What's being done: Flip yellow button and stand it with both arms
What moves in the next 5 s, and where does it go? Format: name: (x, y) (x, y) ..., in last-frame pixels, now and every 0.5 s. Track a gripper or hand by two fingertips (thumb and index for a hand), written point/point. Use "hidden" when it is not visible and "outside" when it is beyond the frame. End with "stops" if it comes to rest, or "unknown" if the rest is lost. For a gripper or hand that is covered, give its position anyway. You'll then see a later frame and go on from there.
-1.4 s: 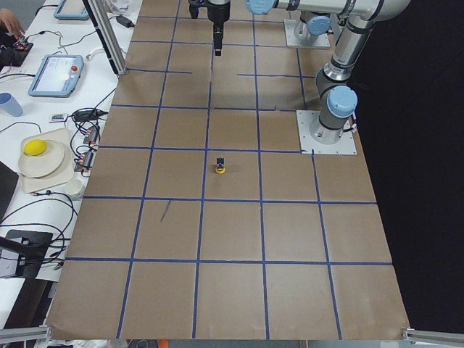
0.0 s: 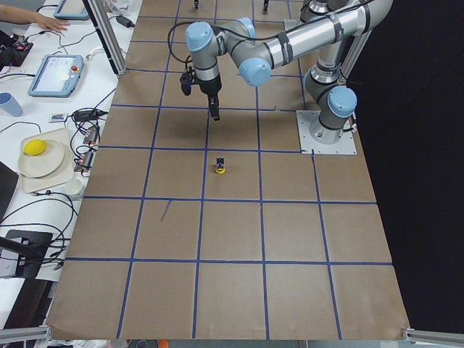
yellow push button with black body: (220, 166) (220, 166) (220, 166) (220, 164) (216, 155) (213, 146) (210, 138) hidden hidden hidden hidden
human hand: (62, 21)/(70, 24) (59, 19)/(66, 22) (56, 17)/(63, 21) (54, 15)/(61, 19) (53, 12)/(59, 16) (53, 9)/(57, 13) (52, 6)/(56, 10) (53, 5)/(56, 11) (54, 5)/(57, 11) (51, 5)/(54, 10) (47, 4)/(51, 10)
robot's left gripper: (218, 122)/(216, 106) (213, 158)/(211, 140) (217, 172)/(216, 153) (222, 175)/(221, 158) (220, 171)/(220, 158) (220, 164)/(219, 156) (209, 135)/(210, 126) (204, 84)/(203, 75) (203, 38)/(201, 28) (203, 8)/outside outside

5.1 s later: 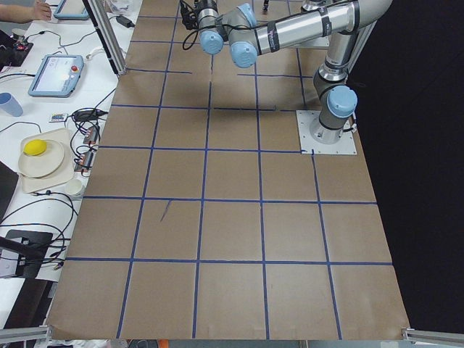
robot's left gripper: outside outside outside outside outside outside outside outside (214, 0)/outside (208, 28)/(203, 3) (208, 63)/(205, 41)
robot's right gripper: outside outside outside outside outside outside outside outside outside outside (219, 2)/(218, 3)

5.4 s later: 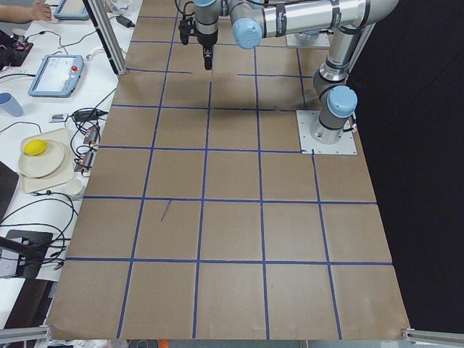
human hand: (46, 4)/(51, 9) (47, 5)/(51, 10) (47, 6)/(51, 11) (47, 6)/(51, 11) (47, 6)/(51, 11) (47, 6)/(51, 11) (47, 6)/(51, 11) (47, 6)/(51, 11) (47, 6)/(51, 11) (47, 10)/(51, 17) (48, 14)/(51, 23)
robot's left gripper: (208, 70)/(207, 52) (212, 62)/(213, 47) (215, 59)/(216, 44) (216, 57)/(217, 42) stops
robot's right gripper: (231, 7)/(226, 7) (233, 4)/(227, 3) (231, 0)/outside outside outside outside outside (234, 2)/(228, 2) outside outside outside

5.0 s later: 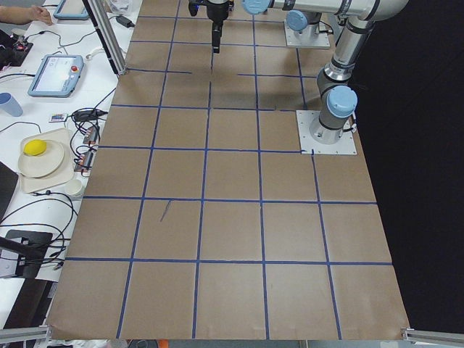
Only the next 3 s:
human hand: (48, 14)/(51, 23) (44, 16)/(45, 25) (41, 18)/(39, 26) (39, 20)/(36, 27) stops

